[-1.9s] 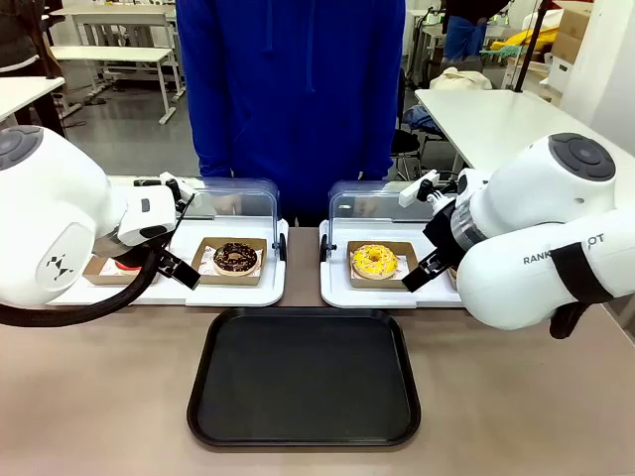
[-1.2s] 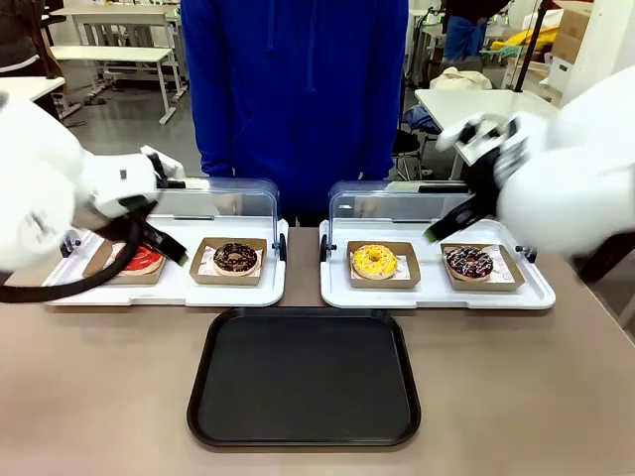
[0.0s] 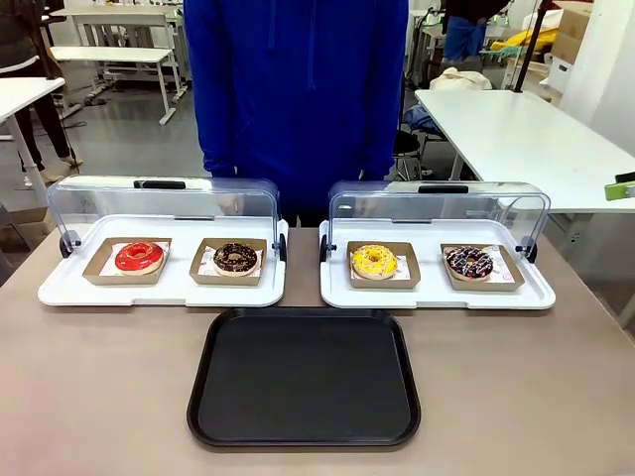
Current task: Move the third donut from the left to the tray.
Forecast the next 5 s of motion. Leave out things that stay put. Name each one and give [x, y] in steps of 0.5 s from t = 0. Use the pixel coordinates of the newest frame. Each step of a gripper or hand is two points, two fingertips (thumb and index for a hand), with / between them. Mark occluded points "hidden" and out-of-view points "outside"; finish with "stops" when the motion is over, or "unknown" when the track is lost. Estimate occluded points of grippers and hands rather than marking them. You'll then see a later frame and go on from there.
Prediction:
hand on the left: [241, 210]/[235, 216] [240, 210]/[234, 216] [240, 210]/[234, 216] [239, 209]/[233, 215] [239, 209]/[233, 215] [239, 209]/[233, 215] [239, 209]/[233, 215] [239, 209]/[233, 215] [237, 209]/[231, 215] [232, 209]/[226, 215] [221, 210]/[215, 216]
hand on the right: [358, 211]/[364, 217] [357, 211]/[363, 217] [356, 211]/[362, 217] [355, 211]/[361, 217] [355, 211]/[361, 217] [355, 211]/[361, 217] [355, 211]/[361, 217] [363, 197]/[367, 205] [388, 143]/[387, 159] [369, 148]/[373, 176] [369, 154]/[374, 180]
robot's left gripper: outside/[1, 190] outside stops
robot's right gripper: [620, 180]/[609, 189] outside outside stops

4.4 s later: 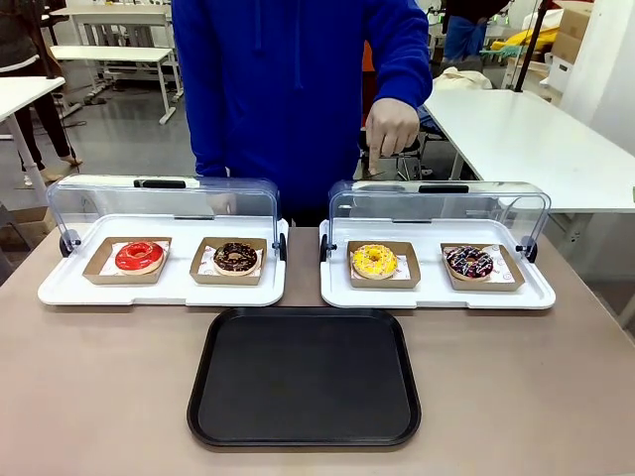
hand on the left: [234, 209]/[228, 215] [224, 210]/[217, 216] [213, 211]/[206, 217] [217, 211]/[209, 218] [239, 210]/[233, 216] [237, 209]/[231, 216] stops
hand on the right: [369, 147]/[373, 175] [369, 152]/[374, 179] [368, 158]/[375, 184] [369, 163]/[376, 188] stops
robot's right gripper: outside outside outside outside [597, 151]/[590, 164] [488, 156]/[480, 186] [441, 214]/[435, 257] [434, 226]/[428, 268] [433, 224]/[428, 266] [412, 243]/[411, 282] [399, 250]/[402, 286]

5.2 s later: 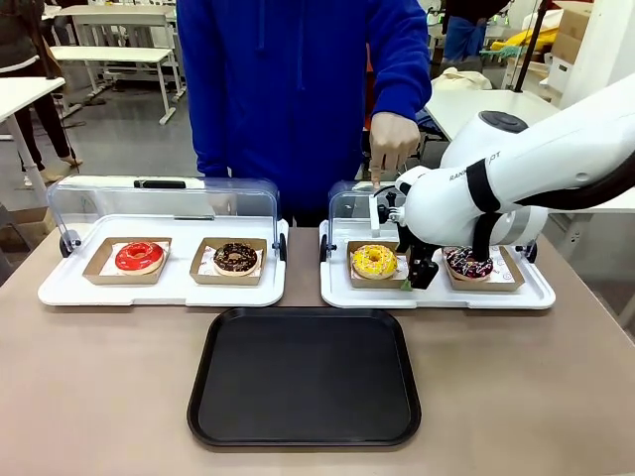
yellow donut in paper box: [382, 264] [382, 264] [382, 264] [380, 263] [380, 261] [381, 260] [384, 251] [387, 241] [372, 259] [339, 289] [318, 323]
hand on the right: [373, 163]/[376, 188] [373, 163]/[376, 188] [373, 163]/[376, 188] [373, 163]/[376, 188] [373, 163]/[376, 188] [364, 169]/[369, 190] [351, 191]/[357, 202] [349, 210]/[355, 217] stops
robot's right gripper: [400, 253]/[404, 288] [403, 257]/[407, 290] [406, 263]/[408, 294] [407, 282]/[407, 284] [406, 283]/[406, 287] [406, 284]/[406, 285] [405, 277]/[406, 278] [421, 264]/[421, 264] [415, 286]/[415, 287] [380, 319]/[380, 320] [354, 357]/[354, 359]

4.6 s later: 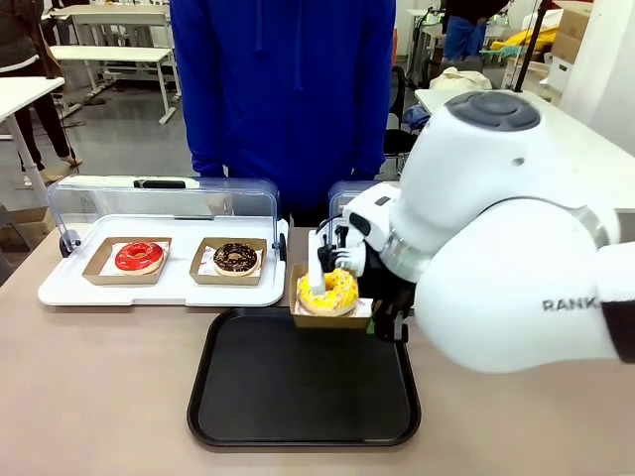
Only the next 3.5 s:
yellow donut in paper box: [332, 296] [314, 330] [307, 348] [304, 354] stops
robot's right gripper: [373, 329]/[374, 330] [352, 362]/[352, 363] [342, 383]/[342, 384] [337, 374]/[340, 404] [338, 365]/[339, 391] [346, 334]/[350, 387] stops

